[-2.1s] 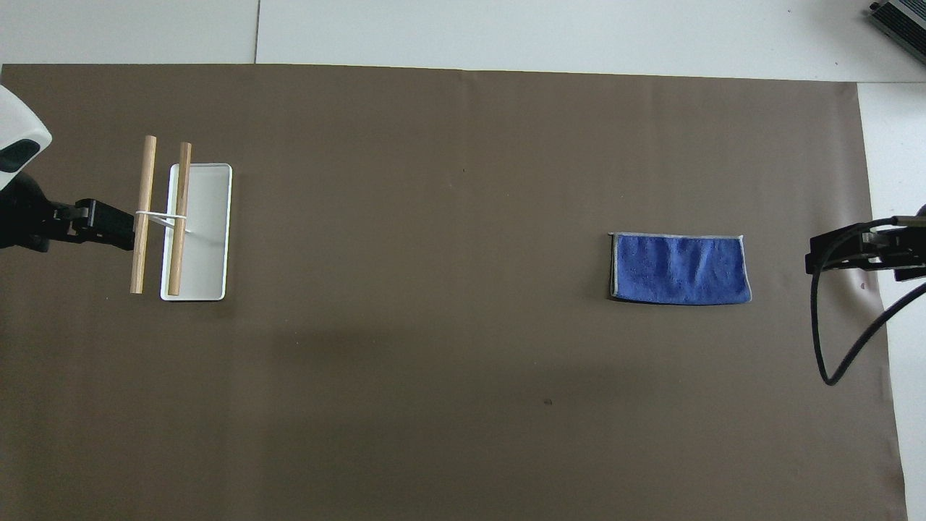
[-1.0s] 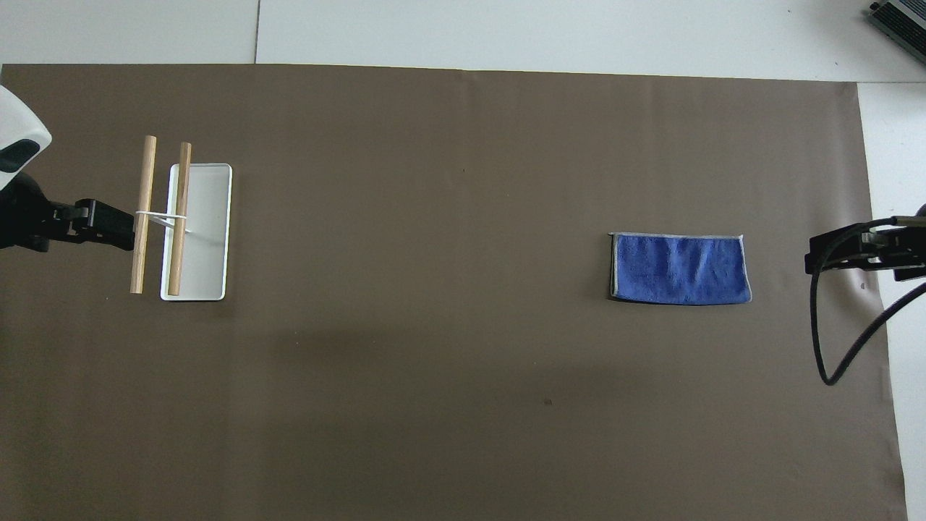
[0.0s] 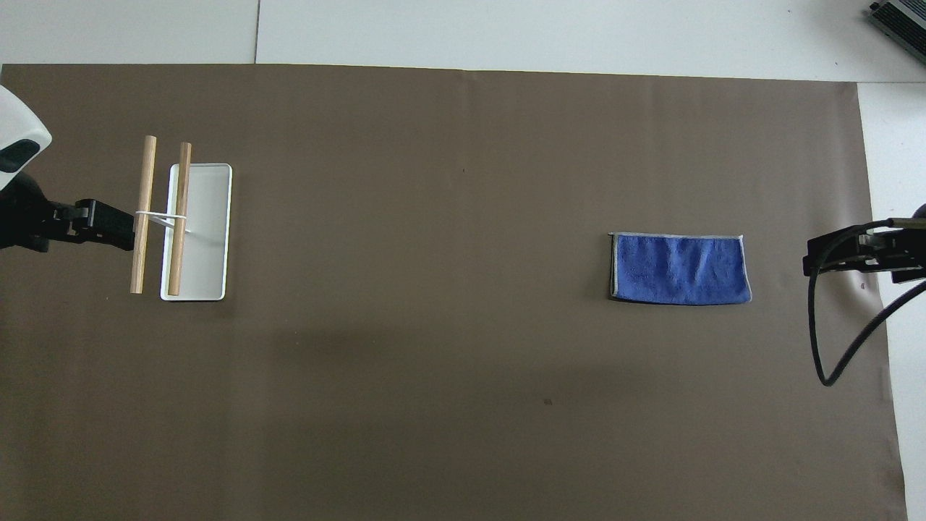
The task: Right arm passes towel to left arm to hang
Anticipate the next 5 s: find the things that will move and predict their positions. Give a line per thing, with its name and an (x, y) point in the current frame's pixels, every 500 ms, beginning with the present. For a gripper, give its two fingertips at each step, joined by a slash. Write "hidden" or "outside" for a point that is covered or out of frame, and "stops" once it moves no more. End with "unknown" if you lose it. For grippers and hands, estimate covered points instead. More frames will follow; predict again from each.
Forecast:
blue towel: (680, 269) (680, 269) (680, 269) (680, 269) (680, 269) (680, 269) (679, 269) (677, 267) (674, 262) (659, 251) (559, 225)
robot's left gripper: (126, 240)/(45, 242) (126, 240)/(45, 242) (126, 241)/(45, 242) (126, 241)/(45, 242) (126, 241)/(45, 242) (126, 241)/(45, 242) (126, 241)/(45, 243) (118, 241)/(37, 244) (115, 242)/(33, 245) (122, 243)/(39, 245) (157, 213)/(85, 227)
robot's right gripper: (892, 273)/(810, 266) (889, 277)/(807, 270) (873, 267)/(798, 265) (786, 262)/(726, 263) (729, 255)/(678, 255) (717, 266)/(668, 266) (708, 269)/(661, 269) (692, 267)/(670, 267) (682, 264)/(680, 264) (650, 244)/(647, 244) (566, 217)/(564, 216)

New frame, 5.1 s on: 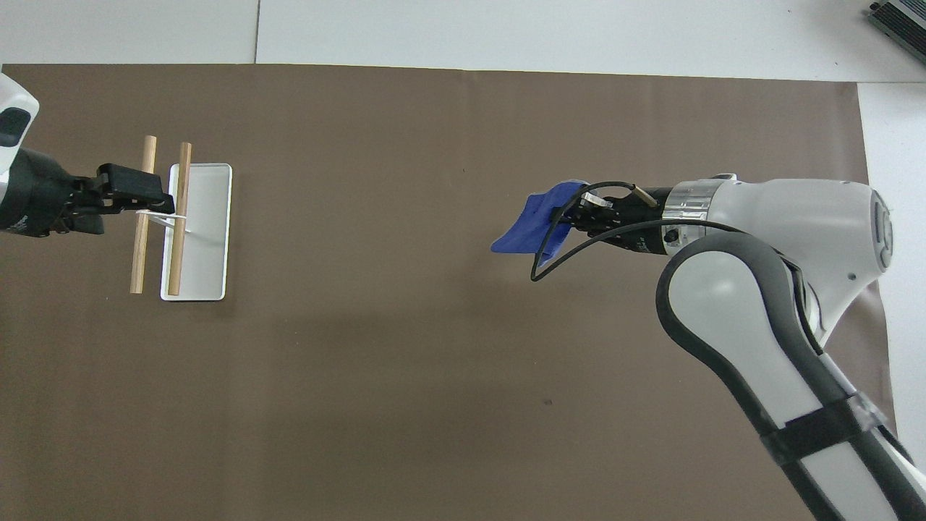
blue towel: (544, 221) (481, 224) (416, 226) (373, 227) (358, 233) (358, 234) (360, 232) (360, 232) (335, 239) (293, 220) (228, 198)
robot's left gripper: (164, 207)/(96, 224) (211, 189)/(178, 239) (244, 193)/(242, 259) (298, 177)/(307, 246) (308, 174)/(319, 242) (322, 174)/(330, 225) (328, 190)/(331, 207) (328, 197)/(329, 199) (300, 190)/(300, 191) (275, 186)/(275, 187) (224, 160)/(223, 161)
robot's right gripper: (552, 217)/(550, 216) (456, 211)/(456, 209) (428, 213)/(428, 210) (395, 223)/(395, 220) (391, 224)/(391, 221) (388, 226)/(388, 223) (388, 226)/(388, 223) (388, 226)/(388, 223) (395, 241)/(392, 213) (489, 241)/(450, 201) (577, 224)/(522, 207)

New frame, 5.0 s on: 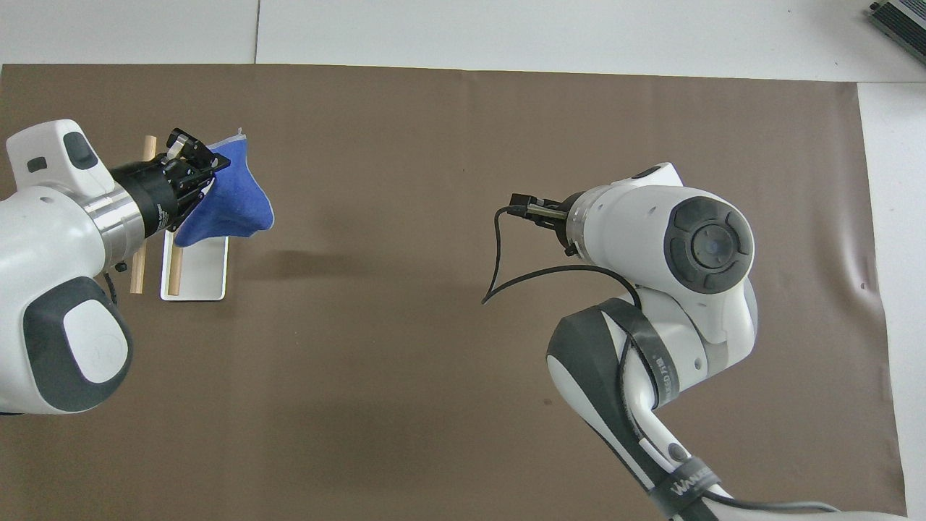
blue towel: (227, 198) (264, 197) (231, 200) (198, 191) (179, 185) (156, 183) (147, 184) (150, 186) (157, 187) (166, 187) (176, 188)
robot's left gripper: (225, 161)/(225, 162) (220, 161)/(220, 162) (180, 156)/(180, 157) (133, 153)/(133, 155) (108, 147)/(108, 148) (66, 152)/(66, 153) (51, 162)/(50, 164) (65, 162)/(63, 176) (87, 174)/(83, 189) (84, 170)/(73, 204) (92, 174)/(72, 206)
robot's right gripper: (576, 224)/(520, 207) (643, 211)/(580, 200) (745, 209)/(673, 198) (875, 240)/(793, 229) (915, 260)/(830, 249) (895, 256)/(814, 245) (888, 253)/(806, 243) stops

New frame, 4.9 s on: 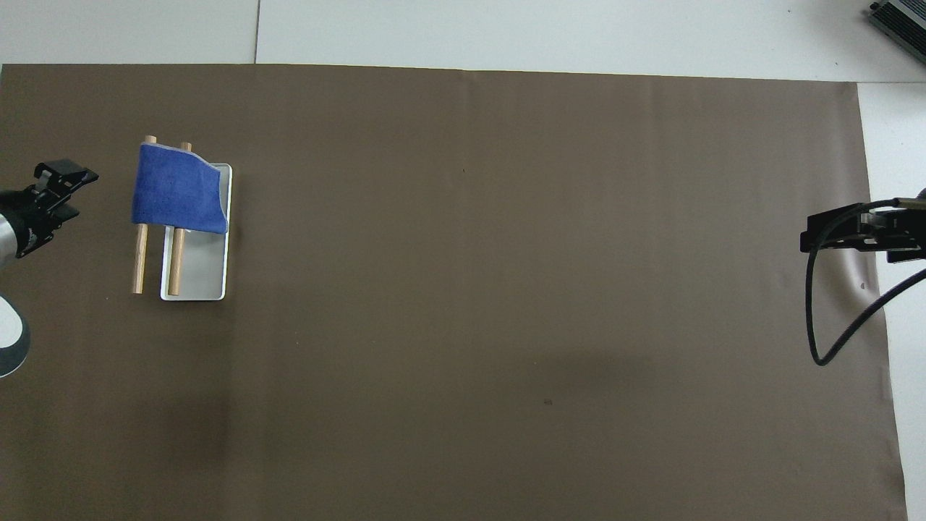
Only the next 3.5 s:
robot's left gripper: (86, 172)/(69, 206) (92, 203)/(55, 218) (86, 223)/(41, 232) (87, 231)/(37, 235) (108, 238)/(49, 241) (120, 226)/(38, 229) (119, 222)/(37, 225) (125, 217)/(45, 221)

